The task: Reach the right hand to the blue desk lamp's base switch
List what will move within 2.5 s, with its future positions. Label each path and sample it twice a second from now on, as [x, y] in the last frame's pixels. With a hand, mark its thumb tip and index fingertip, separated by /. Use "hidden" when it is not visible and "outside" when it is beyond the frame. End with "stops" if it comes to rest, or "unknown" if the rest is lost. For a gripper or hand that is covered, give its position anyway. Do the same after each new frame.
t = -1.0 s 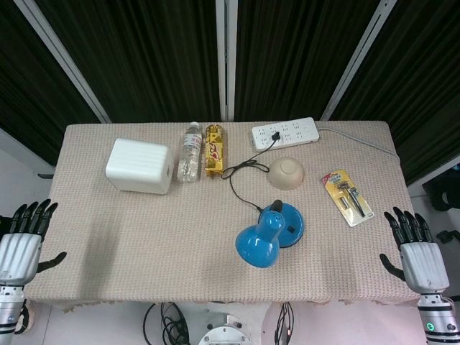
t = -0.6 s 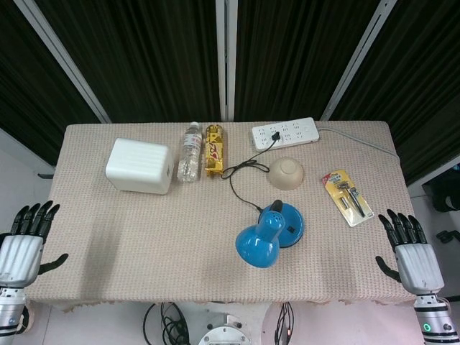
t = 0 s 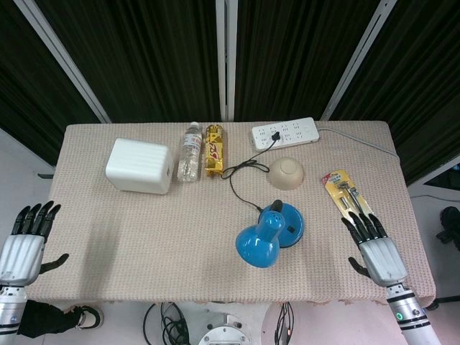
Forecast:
right robot hand: [350, 259]/[343, 219] [324, 248]/[310, 216] [312, 245]/[295, 220] [308, 250]/[291, 227] [309, 252]/[290, 229] [311, 254]/[290, 229]

